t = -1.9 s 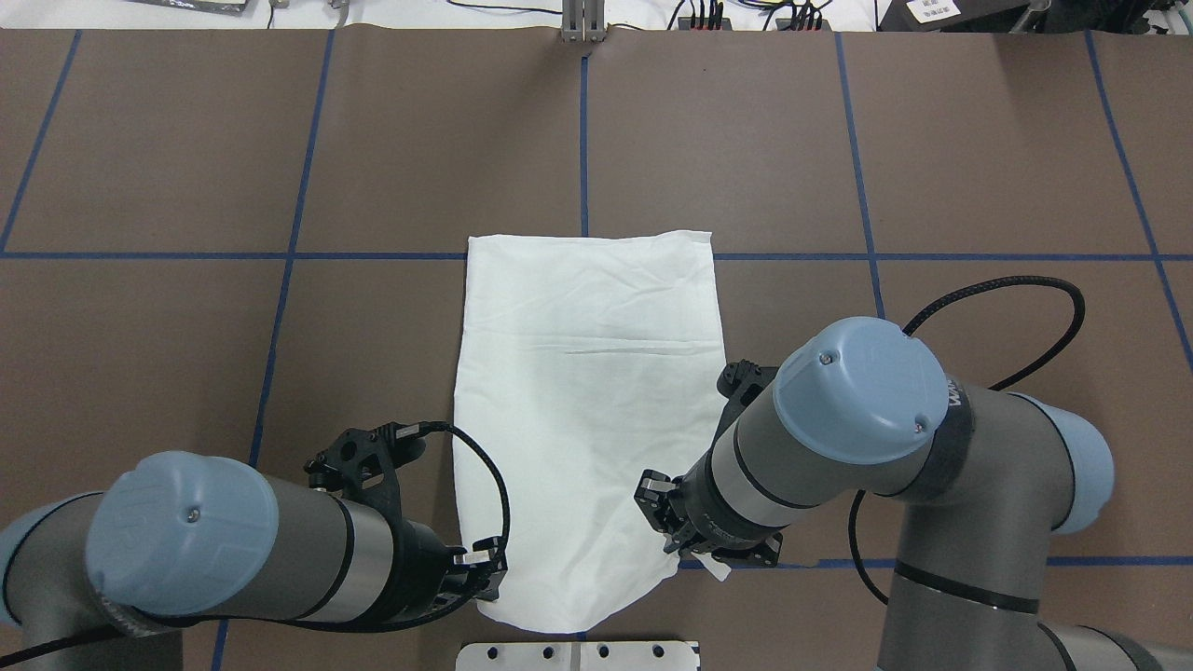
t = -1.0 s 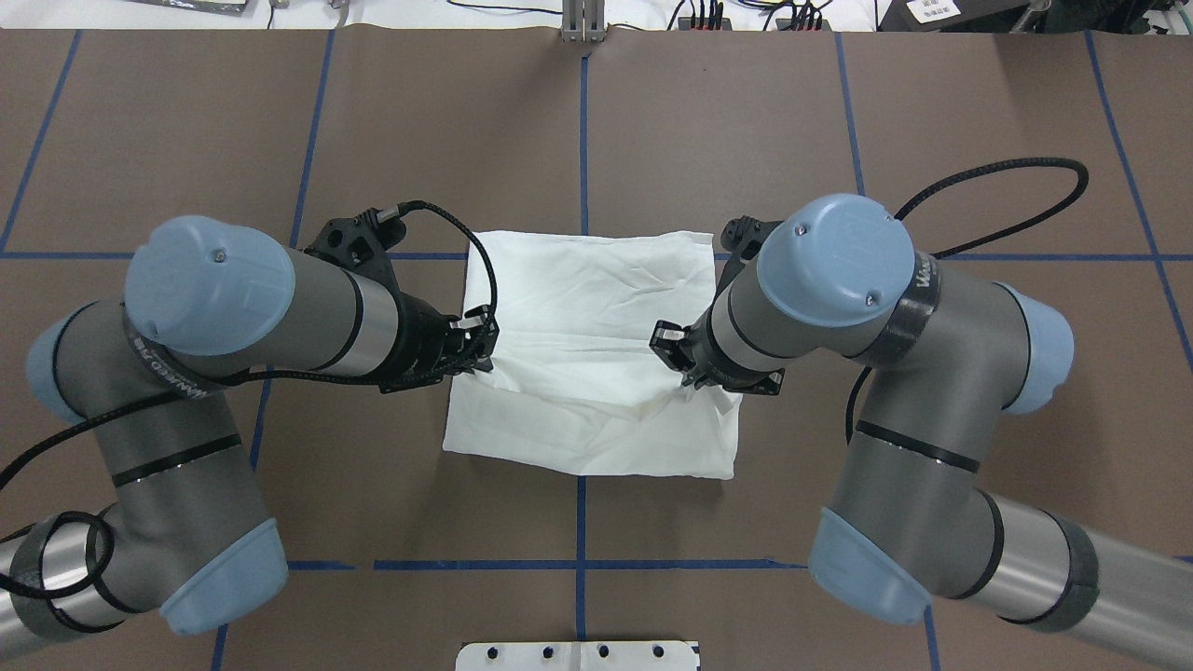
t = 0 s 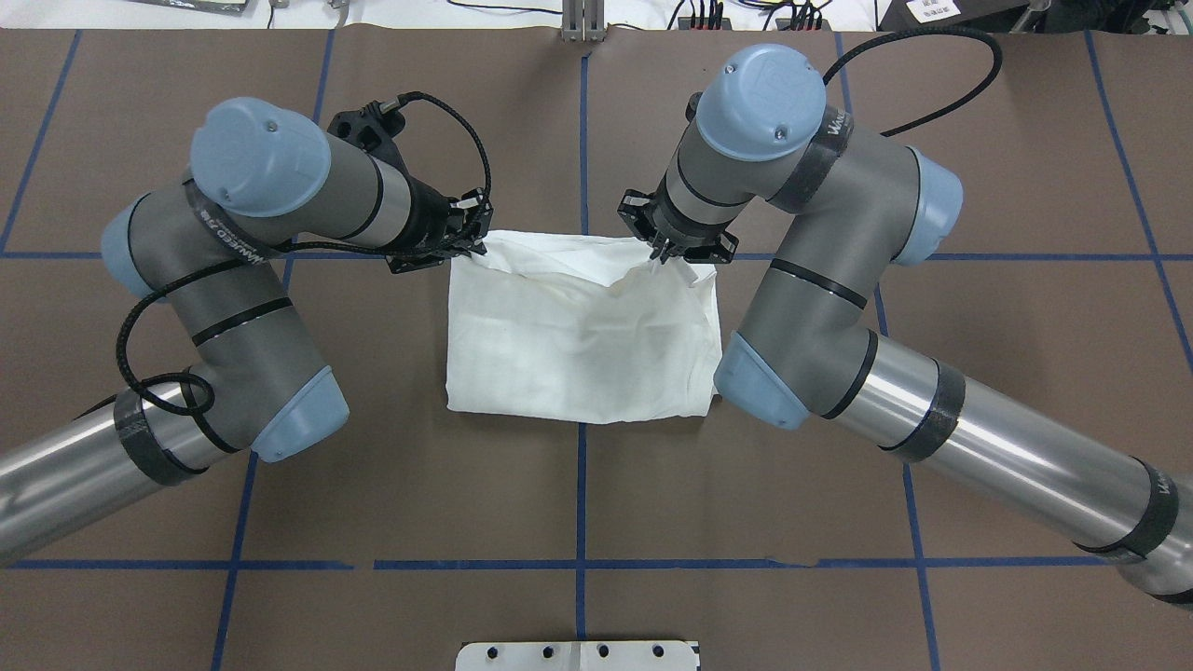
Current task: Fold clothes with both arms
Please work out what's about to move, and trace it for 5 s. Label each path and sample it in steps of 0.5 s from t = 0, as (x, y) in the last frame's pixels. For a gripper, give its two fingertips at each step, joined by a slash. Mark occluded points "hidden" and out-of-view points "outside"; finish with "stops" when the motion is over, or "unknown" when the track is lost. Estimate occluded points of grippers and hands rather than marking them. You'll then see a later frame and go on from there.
white cloth garment: (583, 328) (582, 320) (581, 316) (580, 308) (580, 298) stops
robot's left gripper: (480, 245)/(483, 244) (492, 228)/(494, 226) (493, 225)/(496, 224) (451, 190)/(473, 175) (396, 184)/(452, 147) (341, 177)/(399, 146) (330, 175)/(390, 144) (333, 176)/(392, 145) (334, 178)/(393, 147) (335, 177)/(394, 147) (304, 170)/(366, 150)
robot's right gripper: (656, 251)/(659, 252) (636, 233)/(639, 235) (640, 235)/(643, 237) (634, 211)/(665, 226) (631, 192)/(698, 219) (574, 265)/(643, 267) (578, 287)/(642, 272) (607, 263)/(668, 244) (623, 243)/(683, 224) (625, 227)/(685, 209) (694, 166)/(759, 152)

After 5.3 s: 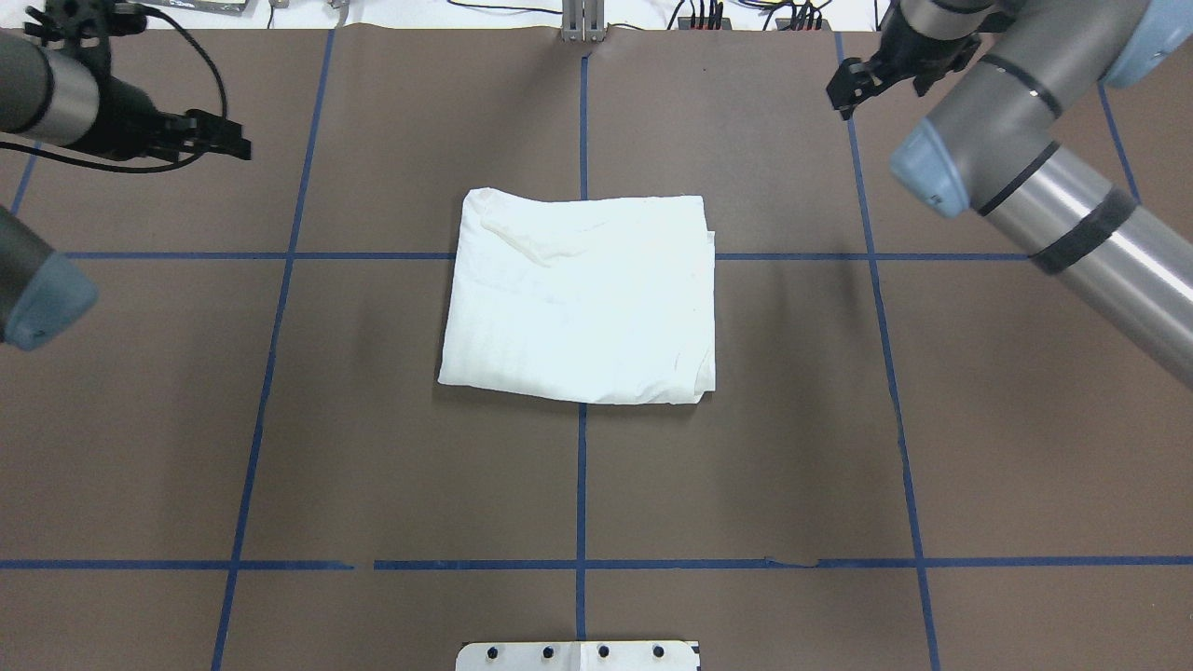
robot's left gripper: (192, 155)/(258, 152) outside/(3, 118) outside outside outside outside outside outside outside outside outside
robot's right gripper: (837, 116)/(906, 94) (1073, 89)/(1145, 64) (1163, 175)/outside outside outside outside outside outside outside outside outside

